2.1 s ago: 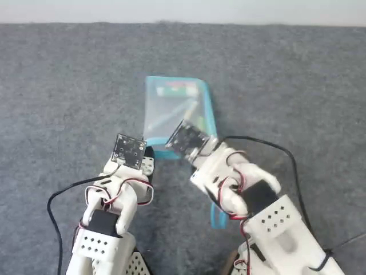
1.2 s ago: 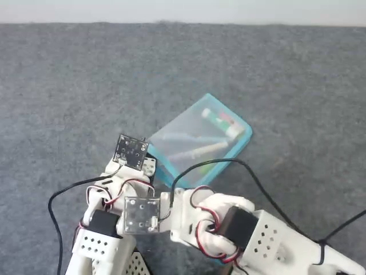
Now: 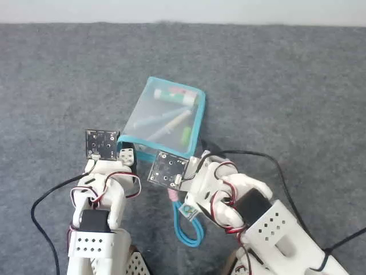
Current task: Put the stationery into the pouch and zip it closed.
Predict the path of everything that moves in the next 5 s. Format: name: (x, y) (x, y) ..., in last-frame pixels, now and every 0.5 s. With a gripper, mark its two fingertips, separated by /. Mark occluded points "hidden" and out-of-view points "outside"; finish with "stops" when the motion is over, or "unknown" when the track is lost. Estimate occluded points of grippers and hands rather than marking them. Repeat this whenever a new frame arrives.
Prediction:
blue-trimmed mesh zipper pouch: (164, 120) (164, 120) (164, 120) (164, 120) (164, 120) (164, 119) (164, 119) (165, 117) (167, 113) (167, 111) (168, 108)
left gripper: (120, 136)/(125, 138) (120, 136)/(125, 138) (120, 136)/(125, 138) (120, 136)/(125, 138) (120, 136)/(125, 138) (120, 136)/(126, 138) (120, 136)/(126, 138) (122, 136)/(132, 139) (128, 138)/(145, 142) (142, 145)/(165, 152) (156, 151)/(185, 162)
right gripper: (174, 170)/(201, 140) (172, 165)/(199, 137) (172, 162)/(198, 135) (173, 161)/(199, 136) (172, 161)/(194, 139) (170, 160)/(184, 145) (167, 160)/(175, 151) (169, 155)/(174, 150) (174, 148)/(178, 145) (177, 146)/(181, 143) (180, 144)/(184, 141)

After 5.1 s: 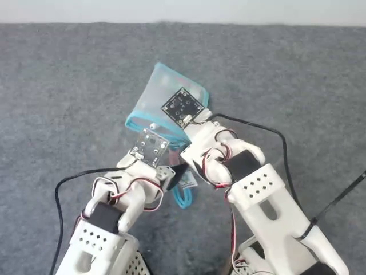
blue-trimmed mesh zipper pouch: (168, 108) (167, 107) (163, 106) (158, 104) (153, 103) (151, 106) (148, 112) (145, 120) (149, 127) (168, 130) (177, 132)
left gripper: (159, 152)/(189, 164) (156, 146)/(165, 149) (150, 144)/(155, 146) (144, 144)/(149, 146) (137, 144)/(142, 147) (135, 147)/(140, 149) (131, 153)/(136, 155) (128, 161)/(132, 163) (124, 163)/(129, 165) (128, 157)/(132, 159) (139, 161)/(143, 163)
right gripper: (181, 144)/(185, 140) (179, 148)/(183, 144) (173, 149)/(181, 140) (167, 150)/(180, 135) (161, 151)/(179, 129) (155, 148)/(176, 122) (150, 152)/(170, 123) (149, 158)/(164, 134) (150, 161)/(162, 145) (165, 173)/(175, 155) (188, 167)/(197, 153)

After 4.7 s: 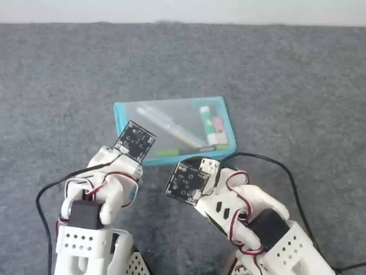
blue-trimmed mesh zipper pouch: (175, 131) (178, 132) (187, 134) (195, 136) (200, 137) (200, 137) (203, 130) (205, 127) stops
left gripper: (133, 159)/(137, 162) (142, 162)/(148, 164) (118, 146)/(135, 145) (94, 131)/(122, 125) (79, 122)/(115, 113) stops
right gripper: (172, 179)/(180, 161) (199, 159)/(208, 148) (188, 170)/(198, 159) (177, 180)/(188, 171) (168, 191)/(180, 183) (163, 204)/(173, 197) (180, 194)/(188, 187) (246, 143)/(255, 139) (210, 157)/(219, 152) (186, 183)/(195, 178) (185, 195)/(194, 190)

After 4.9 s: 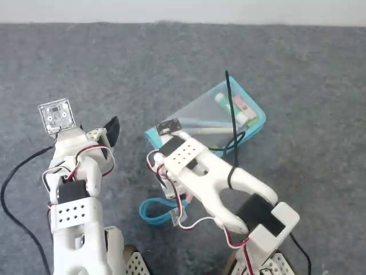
blue-trimmed mesh zipper pouch: (205, 127) (207, 125) (207, 125) (211, 124) (214, 122) (218, 121) (222, 108) (221, 112) (218, 120) (217, 128) (221, 132)
left gripper: (81, 124)/(117, 116) (81, 124)/(117, 116) (81, 124)/(117, 116) (81, 124)/(117, 116) (81, 124)/(117, 116) (81, 124)/(117, 116) (132, 136)/(165, 142) (142, 138)/(175, 146) (142, 136)/(175, 143) (141, 136)/(175, 143) (143, 141)/(175, 148)
right gripper: (173, 198)/(182, 192) (230, 183)/(240, 180) (225, 159)/(234, 155) (227, 165)/(236, 161) (230, 171)/(238, 167) (232, 178)/(240, 174) (235, 163)/(241, 161) (233, 164)/(238, 161) (229, 168)/(235, 165) (227, 172)/(232, 169) (225, 173)/(230, 170)

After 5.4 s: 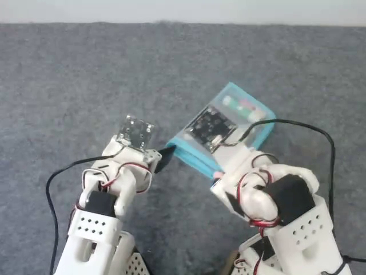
blue-trimmed mesh zipper pouch: (221, 131) (223, 133) (218, 135) (212, 137) (201, 135) (181, 126) (161, 117) (157, 115) (156, 114) (157, 114) (159, 115)
left gripper: (144, 140)/(177, 145) (152, 140)/(185, 147) (156, 144)/(178, 149) (160, 147)/(171, 151) (154, 146)/(159, 149) (133, 138)/(140, 140) (113, 130)/(121, 132) (112, 128)/(119, 131) (111, 127)/(118, 130) (112, 127)/(119, 130) (115, 129)/(122, 131)
right gripper: (216, 178)/(221, 174) (209, 179)/(214, 175) (201, 174)/(208, 169) (193, 170)/(203, 163) (188, 166)/(198, 158) (186, 164)/(197, 156) (184, 162)/(196, 153) (175, 166)/(183, 159) (174, 164)/(180, 158) (177, 158)/(182, 154) (180, 155)/(185, 153)

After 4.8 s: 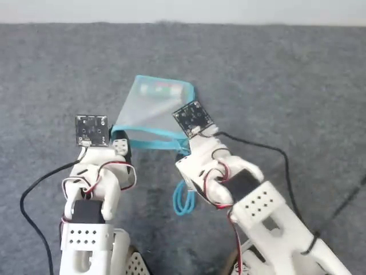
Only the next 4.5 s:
blue-trimmed mesh zipper pouch: (157, 114) (163, 117) (169, 121) (174, 124) (181, 131) (176, 128) (171, 126) (168, 126) stops
left gripper: (112, 127)/(119, 130) (120, 131)/(127, 133) (129, 134)/(135, 137) (137, 137)/(143, 140) (141, 137)/(146, 139) (134, 134)/(140, 137) (129, 132)/(134, 135) (126, 131)/(132, 134) stops
right gripper: (179, 155)/(184, 152) (182, 156)/(187, 154) (185, 158)/(190, 155) (189, 159)/(193, 157) (159, 170)/(165, 163) (155, 169)/(168, 156) (153, 171)/(172, 149) (158, 182)/(176, 149) (168, 174)/(197, 138) (167, 166)/(195, 131)

